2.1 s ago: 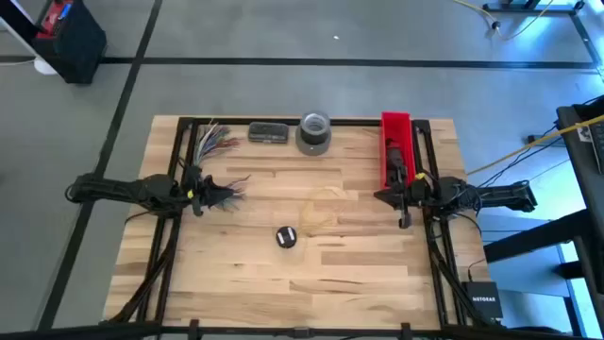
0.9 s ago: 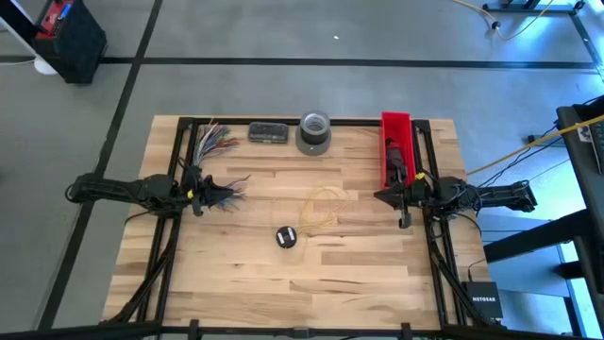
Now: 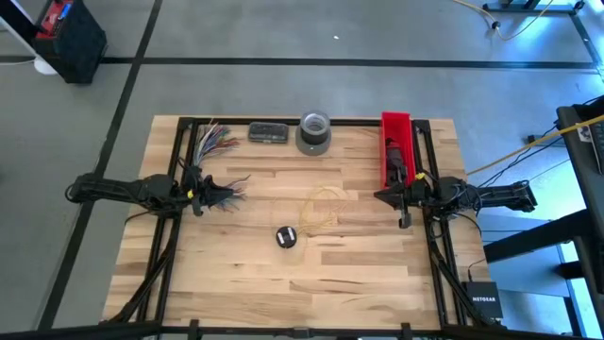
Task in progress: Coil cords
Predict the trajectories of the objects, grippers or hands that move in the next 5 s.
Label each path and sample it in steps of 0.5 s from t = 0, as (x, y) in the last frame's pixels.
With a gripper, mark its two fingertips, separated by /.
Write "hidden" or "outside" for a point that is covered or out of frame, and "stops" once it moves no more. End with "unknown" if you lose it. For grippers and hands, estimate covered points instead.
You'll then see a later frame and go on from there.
robot's left gripper: (235, 192)/(235, 194) (235, 192)/(235, 194) (235, 192)/(235, 194) (235, 192)/(235, 194) (234, 186)/(234, 188) (221, 166)/(222, 170) (276, 182)/(276, 186) (290, 197)/(290, 200) (292, 208)/(292, 216) (276, 221)/(274, 231) (280, 237)/(276, 245)
robot's right gripper: (374, 196)/(374, 194) (374, 196)/(374, 194) (374, 196)/(374, 194) (374, 194)/(374, 193) (374, 194)/(374, 193) (381, 184)/(381, 182) (373, 176)/(374, 174) (346, 186)/(346, 183) (332, 194)/(333, 185) stops

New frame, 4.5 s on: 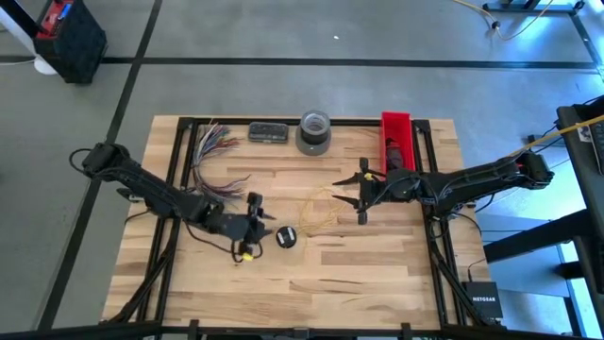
black spool: (286, 237) (287, 235) (289, 233) (292, 226) (302, 201) (295, 181) (293, 185) stops
robot's left gripper: (276, 221)/(274, 231) (280, 237)/(276, 245) (287, 234)/(283, 240) (290, 231)/(290, 232) (297, 194)/(297, 195) (288, 179)/(288, 179) stops
robot's right gripper: (332, 195)/(333, 184) (332, 196)/(333, 185) (333, 196)/(333, 186) (333, 194)/(333, 183) (339, 179)/(342, 168) (326, 195)/(326, 184) (301, 221)/(298, 210) (297, 218)/(296, 208) (296, 217)/(294, 207) (294, 220)/(292, 210) (291, 216)/(290, 212)

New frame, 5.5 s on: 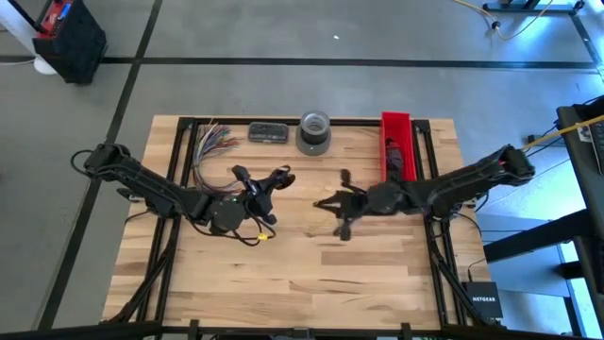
black spool: (283, 178) (284, 178) (298, 188) (308, 190) (307, 189) (298, 185) (293, 183) (296, 179) (298, 169) (305, 175) (300, 178)
robot's left gripper: (278, 176)/(278, 176) (279, 176)/(279, 176) (294, 183)/(294, 184) (300, 188)/(301, 189) (300, 184)/(300, 185) (291, 182)/(291, 182) (285, 175)/(285, 175) (295, 183)/(295, 184) (293, 162)/(293, 163) (302, 168)/(302, 169) (294, 175)/(294, 175)
robot's right gripper: (316, 202)/(316, 202) (337, 201)/(339, 192) (311, 201)/(314, 188) (294, 203)/(295, 193) (292, 194)/(293, 186) (305, 177)/(305, 177) (324, 164)/(325, 163) (330, 160)/(330, 159) (308, 184)/(308, 184) (298, 190)/(298, 189) (299, 190)/(299, 189)

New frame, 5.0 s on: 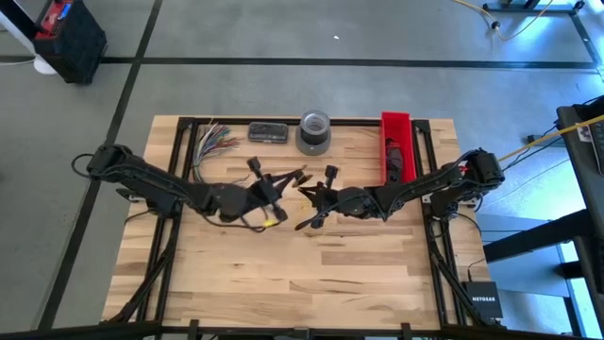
black spool: (300, 178) (294, 182) (287, 186) (289, 190) (290, 192) (289, 189) (292, 180) (300, 175) (301, 189) stops
robot's left gripper: (294, 175)/(294, 175) (290, 187)/(290, 187) (281, 182)/(281, 182) (283, 186)/(283, 186) (284, 187)/(284, 188) (285, 185)/(285, 185) (285, 174)/(285, 174) (296, 172)/(296, 172) (296, 184)/(296, 184) stops
robot's right gripper: (299, 190)/(299, 189) (305, 192)/(308, 182) (305, 211)/(305, 200) (289, 206)/(290, 195) (297, 192)/(297, 191) (322, 168)/(322, 168) (310, 183)/(310, 183) (294, 193)/(294, 193) (294, 196)/(294, 196) (310, 192)/(312, 184) (302, 205)/(302, 195)

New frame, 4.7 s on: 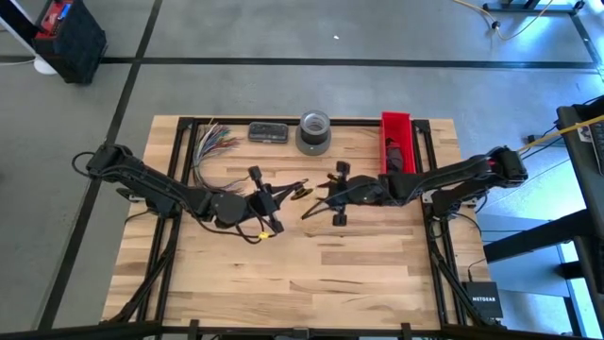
robot's left gripper: (295, 186)/(295, 186) (295, 186)/(296, 186) (295, 186)/(296, 186) (287, 188)/(287, 188) (287, 185)/(287, 186) (288, 172)/(288, 173) (296, 183)/(296, 183) (297, 182)/(297, 182) (296, 187)/(296, 188) (290, 186)/(290, 187) (289, 187)/(290, 187)
robot's right gripper: (315, 200)/(316, 190) (298, 202)/(299, 192) (295, 195)/(295, 193) (311, 176)/(311, 176) (318, 170)/(318, 170) (305, 191)/(305, 191) (290, 198)/(290, 198) (295, 197)/(295, 197) (307, 201)/(308, 195) (323, 202)/(323, 194) (301, 206)/(301, 198)

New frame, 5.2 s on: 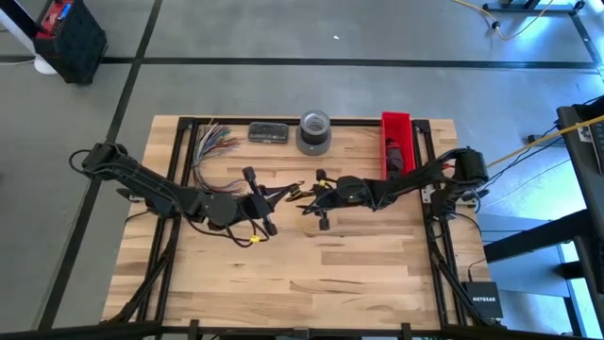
black spool: (295, 193) (295, 192) (294, 192) (294, 185) (303, 186) (308, 192) (307, 194) (307, 193) (308, 184) stops
robot's left gripper: (289, 187)/(290, 188) (289, 187)/(290, 188) (289, 187)/(289, 187) (287, 178)/(287, 179) (298, 176)/(299, 176) (305, 184)/(305, 185) (305, 187)/(305, 187) (305, 187)/(305, 187) (305, 180)/(305, 180) (307, 179)/(307, 179) (302, 183)/(302, 183)
robot's right gripper: (296, 207)/(296, 198) (293, 204)/(293, 199) (301, 185)/(301, 184) (314, 179)/(314, 179) (302, 196)/(302, 196) (297, 200)/(297, 200) (298, 203)/(298, 202) (295, 205)/(295, 204) (297, 192)/(297, 191) (296, 198)/(297, 197) (303, 188)/(303, 187)

